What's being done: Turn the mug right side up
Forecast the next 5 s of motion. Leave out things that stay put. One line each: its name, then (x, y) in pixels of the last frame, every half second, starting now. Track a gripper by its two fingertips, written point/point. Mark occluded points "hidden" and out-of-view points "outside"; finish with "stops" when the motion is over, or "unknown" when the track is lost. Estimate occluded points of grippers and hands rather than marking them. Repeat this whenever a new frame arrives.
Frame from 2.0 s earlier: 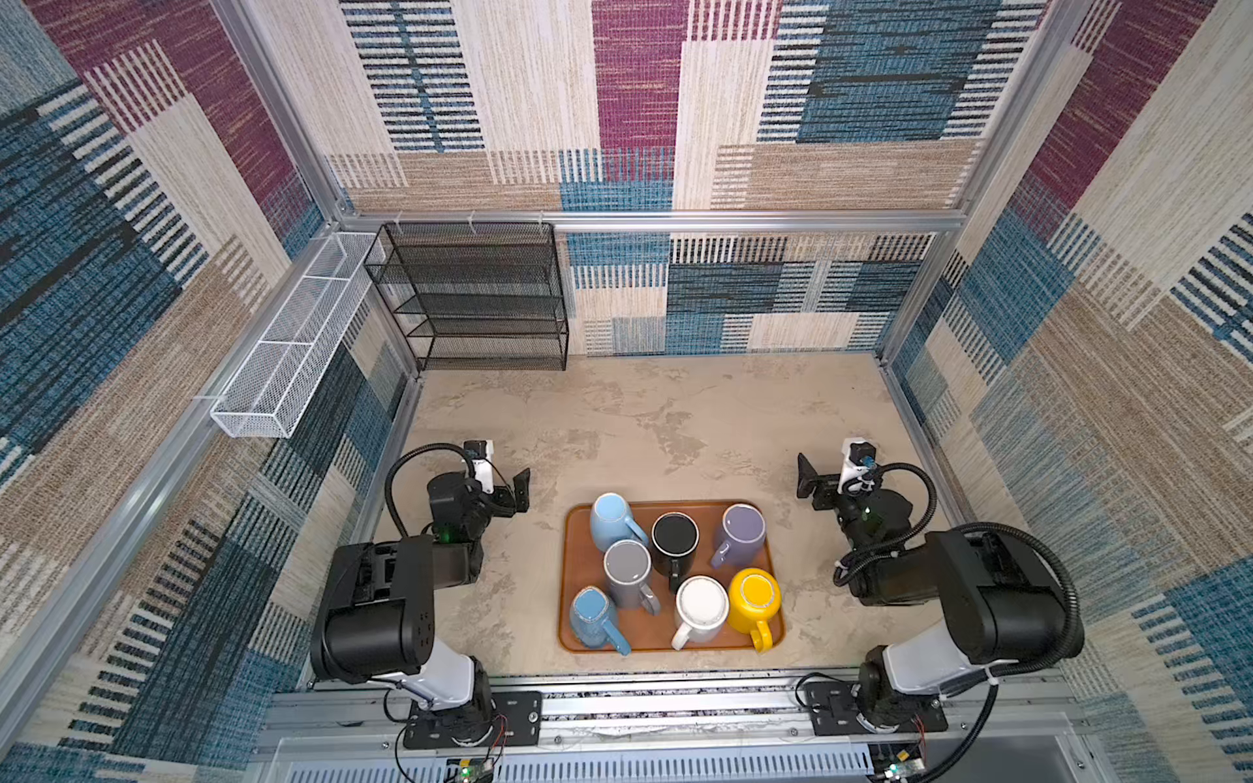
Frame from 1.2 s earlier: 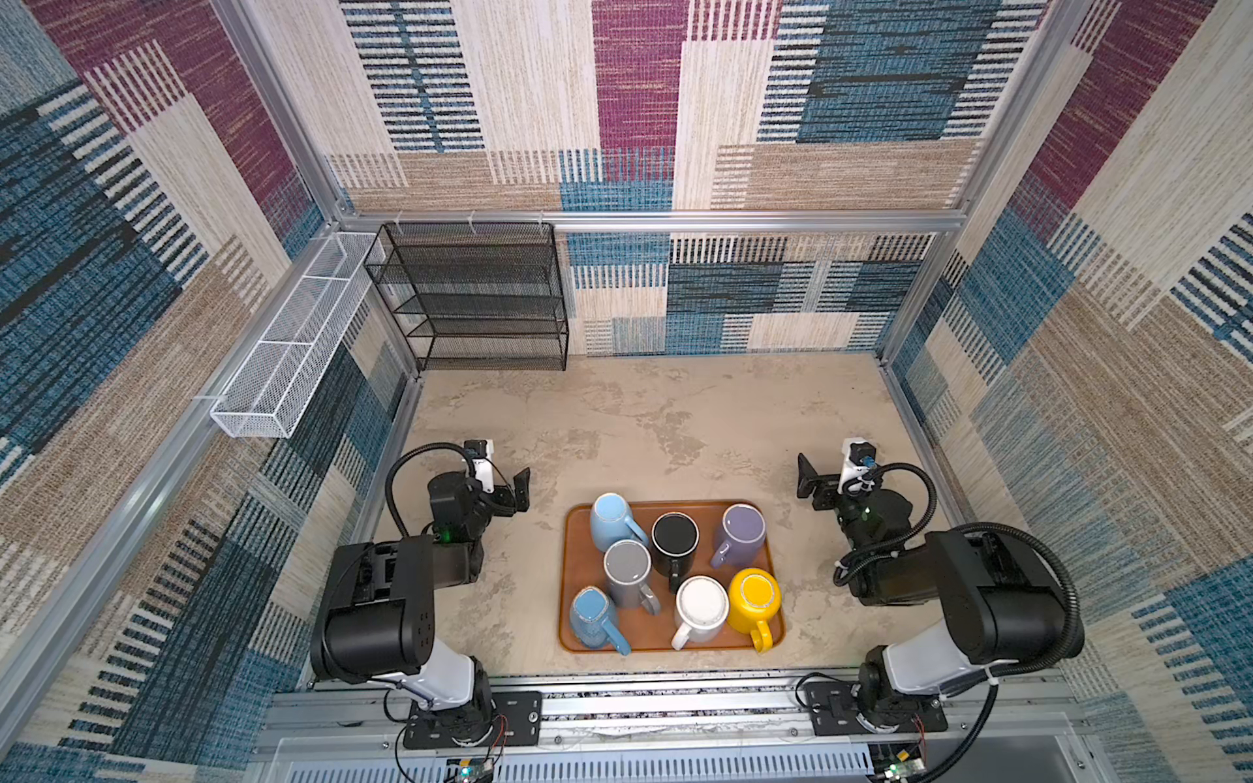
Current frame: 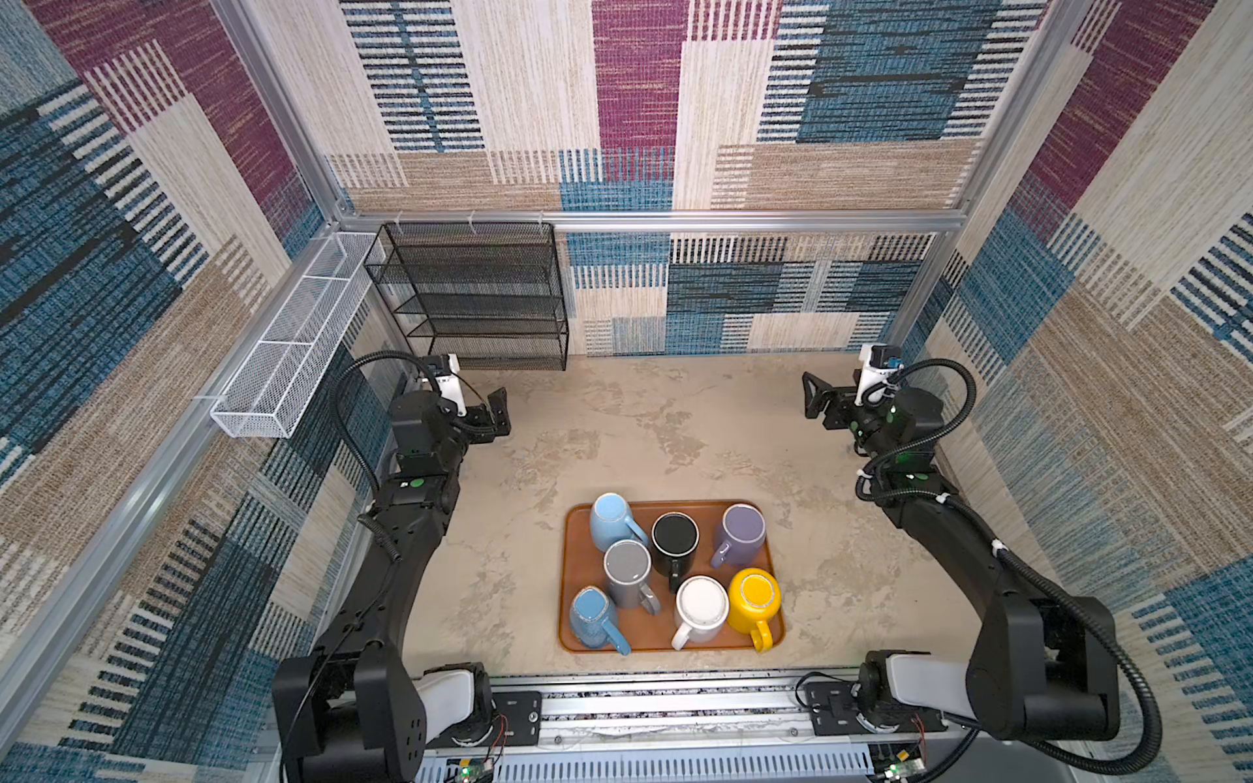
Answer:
robot's left gripper: (452, 396)/(504, 392) (480, 401)/(530, 400) (538, 461)/(589, 467) (561, 530)/(613, 528) (578, 518)/(627, 509) (594, 523)/(641, 519) (588, 514)/(634, 517) (580, 526)/(619, 532) stops
robot's right gripper: (805, 375)/(853, 373) (779, 380)/(813, 377) (769, 389)/(801, 383) (743, 424)/(779, 420) (734, 443)/(772, 441) stops

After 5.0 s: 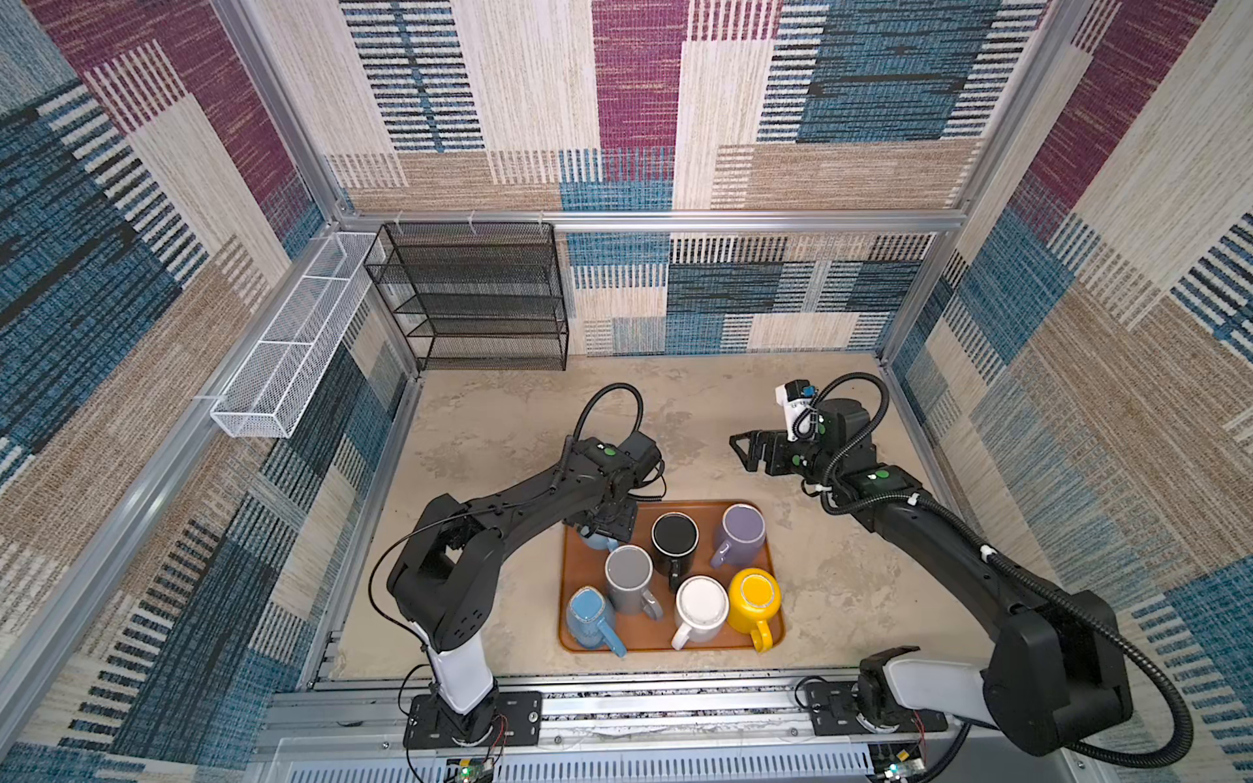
light blue mug: (597, 525) (591, 525) (590, 525) (593, 526) (600, 527) (607, 527) (608, 525) (614, 523) (622, 521) (631, 517) (637, 515)
robot's left gripper: (580, 521)/(615, 531) (575, 524)/(608, 533) (571, 529)/(599, 536) (571, 534)/(592, 539) (582, 535)/(584, 536) (583, 534)/(585, 534) (584, 537)/(593, 539) (587, 538)/(599, 542) (596, 539)/(605, 542) (602, 534)/(611, 538) (609, 526)/(610, 527)

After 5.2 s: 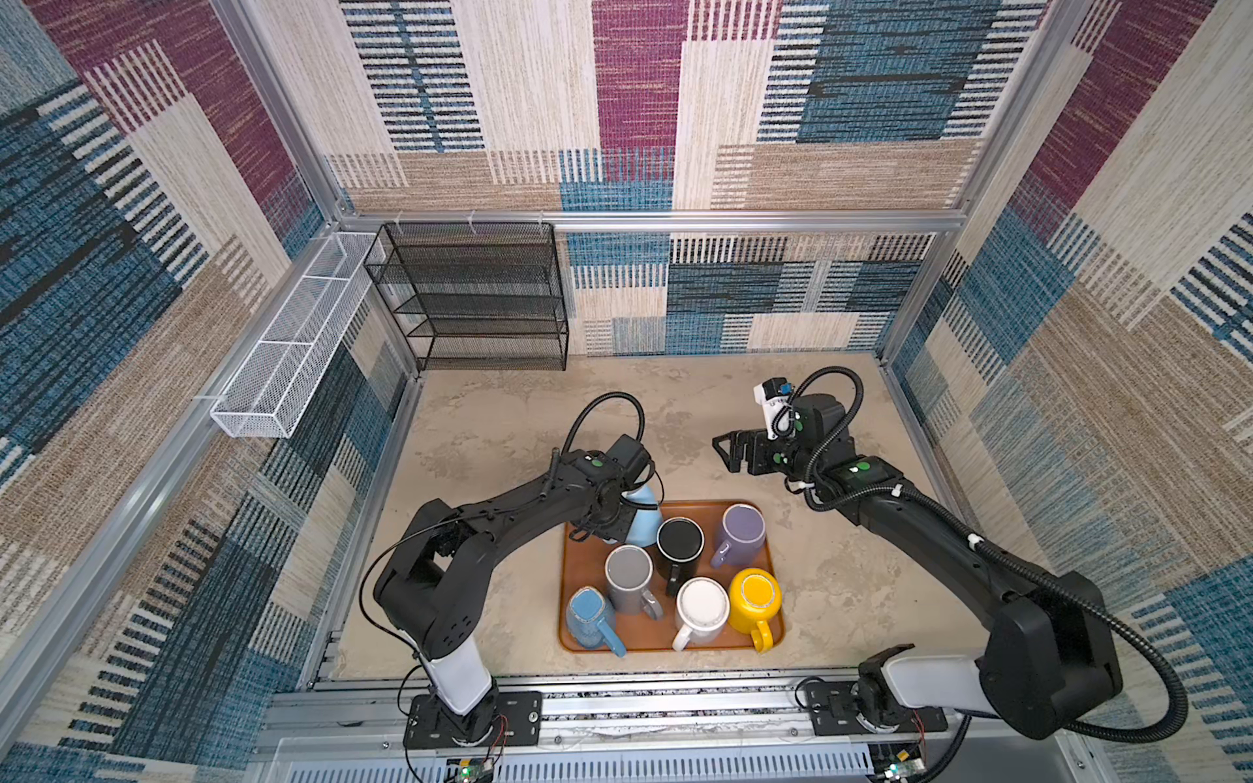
light blue mug: (638, 515) (640, 489) (642, 463) (654, 421) (662, 362) (670, 358) stops
robot's left gripper: (607, 527)/(608, 528) (594, 522)/(595, 522) (602, 491)/(603, 491) (630, 442)/(631, 442) (655, 389)/(657, 389) (673, 385)/(674, 385) (679, 384)/(680, 384) (685, 383)/(685, 382) (688, 381)/(689, 380) (686, 384)/(692, 381) (681, 391)/(687, 389)
robot's right gripper: (714, 442)/(754, 438) (713, 443)/(753, 439) (710, 444)/(749, 441) (697, 431)/(730, 426) (683, 422)/(705, 412) (681, 400)/(692, 392) stops

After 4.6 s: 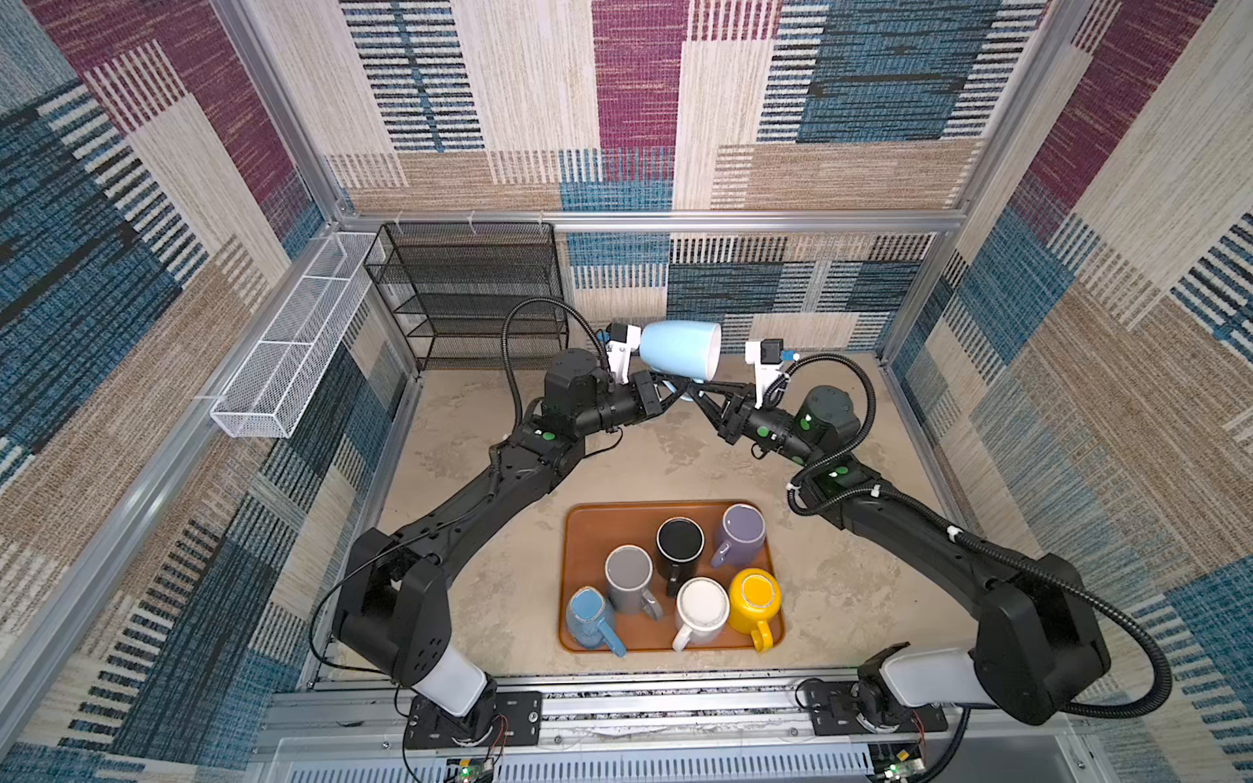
light blue mug: (679, 352) (675, 360) (670, 368) (670, 380) (671, 393) (675, 401) (681, 397) (710, 386) (758, 392) (781, 412) (787, 420)
robot's left gripper: (686, 385)/(691, 383) (679, 394)/(685, 392) (670, 399)/(677, 398) (663, 415)/(673, 414) (663, 424)/(673, 424) (661, 434)/(671, 434) (654, 434)/(665, 435) (635, 435)/(647, 435) (628, 439)/(641, 440) stops
robot's right gripper: (687, 387)/(690, 385) (685, 396)/(688, 393) (683, 402)/(686, 399) (681, 415)/(684, 413) (682, 423)/(685, 422) (685, 430)/(689, 430) (687, 426)/(691, 426) (709, 408)/(715, 408) (760, 411)/(767, 411) (787, 433)/(794, 433) (792, 437)/(799, 437)

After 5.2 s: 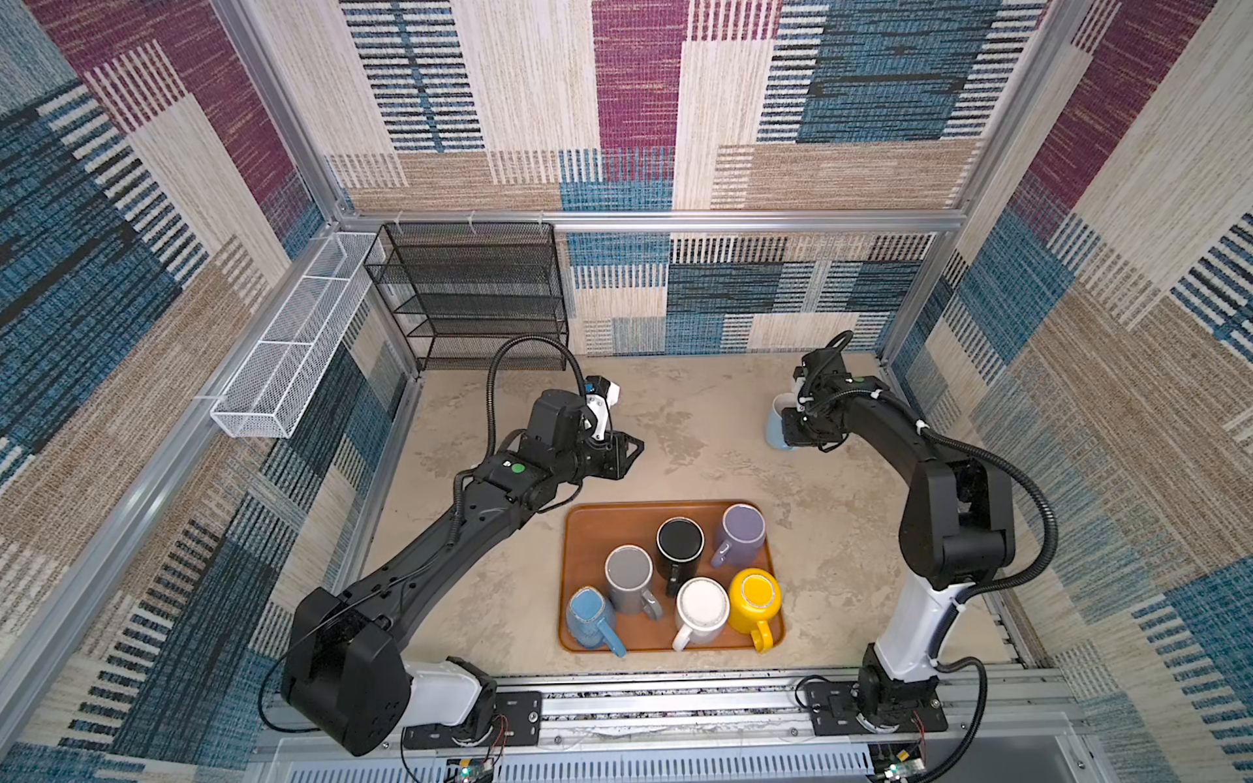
robot's left gripper: (632, 445)/(643, 446) (631, 444)/(643, 446) (623, 444)/(635, 445) (616, 446)/(631, 447) (609, 450)/(625, 451) (567, 492)/(586, 492) (551, 584)/(571, 579) (579, 579)/(599, 578) (608, 577)/(629, 579) (633, 586)/(654, 588) (633, 607)/(654, 608)
robot's right gripper: (793, 437)/(799, 437) (795, 440)/(802, 440) (793, 441)/(803, 441) (791, 438)/(808, 439) (788, 436)/(812, 437) (773, 418)/(799, 420) (763, 405)/(787, 405) (759, 408)/(782, 408) (757, 408)/(781, 408) stops

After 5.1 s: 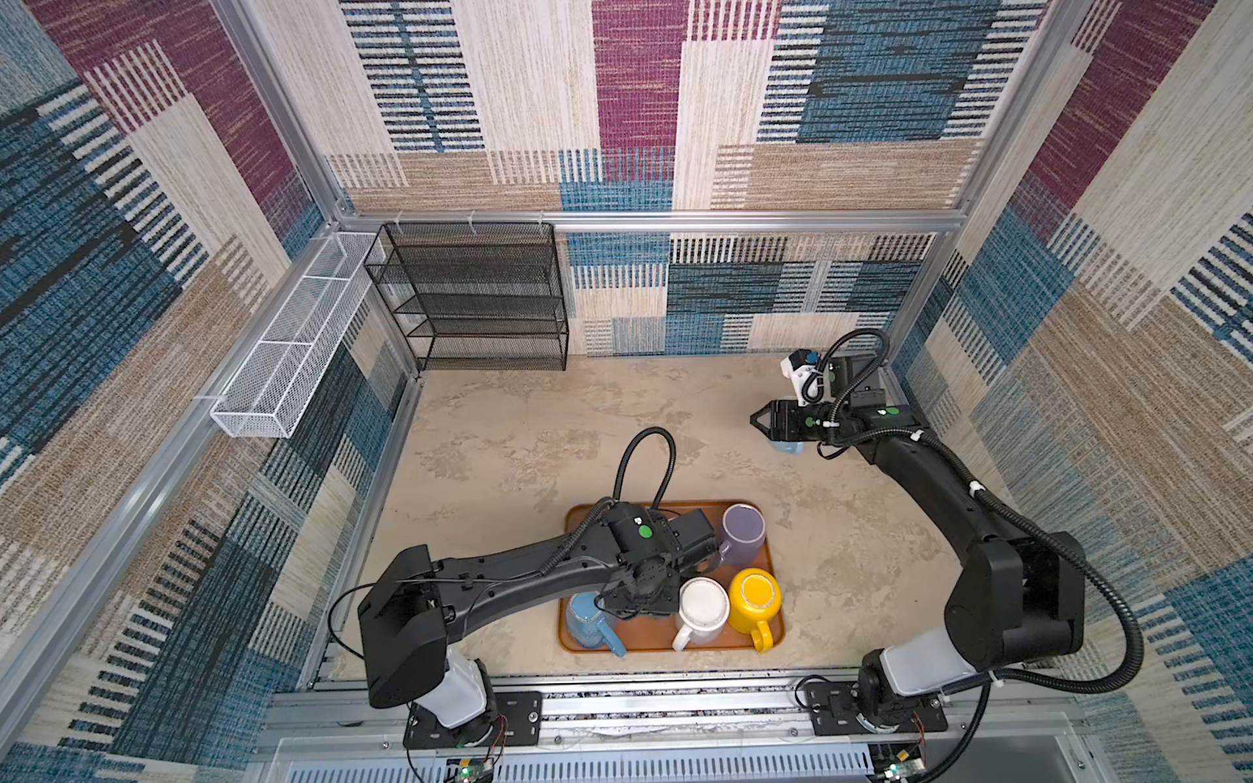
robot's left gripper: (636, 604)/(657, 606) (631, 591)/(651, 593) (610, 577)/(629, 578) (628, 564)/(649, 564) (629, 554)/(650, 553) (598, 543)/(619, 542) (609, 548)/(630, 547) (618, 545)/(638, 543) (600, 549)/(618, 548) stops

